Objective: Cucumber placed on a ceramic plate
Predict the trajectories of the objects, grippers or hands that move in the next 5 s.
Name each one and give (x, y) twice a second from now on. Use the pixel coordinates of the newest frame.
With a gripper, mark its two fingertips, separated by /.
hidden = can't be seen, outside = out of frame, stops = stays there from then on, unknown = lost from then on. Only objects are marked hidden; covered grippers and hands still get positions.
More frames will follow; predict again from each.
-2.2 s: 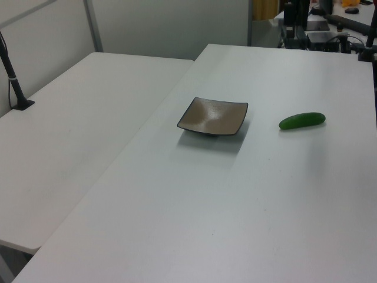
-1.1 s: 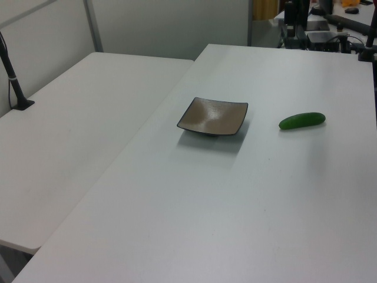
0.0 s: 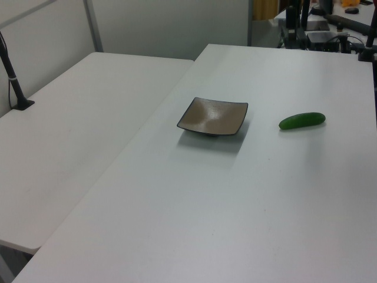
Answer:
green cucumber: (302, 120) (302, 120) (302, 120) (302, 120) (302, 120) (302, 120) (302, 120) (302, 120) (303, 120) (299, 102) (285, 79)
gripper: (297, 28)/(293, 40) (311, 40)/(311, 52) (311, 59)/(317, 69) (310, 74)/(318, 84) (305, 89)/(312, 101) (299, 105)/(306, 119) (297, 114)/(305, 128) (299, 116)/(306, 128) (301, 119)/(305, 126) (298, 106)/(302, 112) (285, 71)/(288, 77)

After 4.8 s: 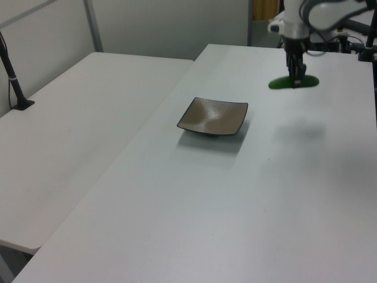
green cucumber: (294, 82) (271, 75) (239, 89) (219, 100) (210, 108) (208, 117) stops
gripper: (293, 83)/(296, 89) (271, 70)/(272, 76) (240, 90)/(237, 96) (222, 99)/(217, 104) (212, 107)/(207, 112) (211, 109)/(203, 117) (212, 101)/(202, 112) (235, 78)/(224, 89) (265, 60)/(255, 71) (292, 43)/(282, 54) (300, 41)/(292, 52)

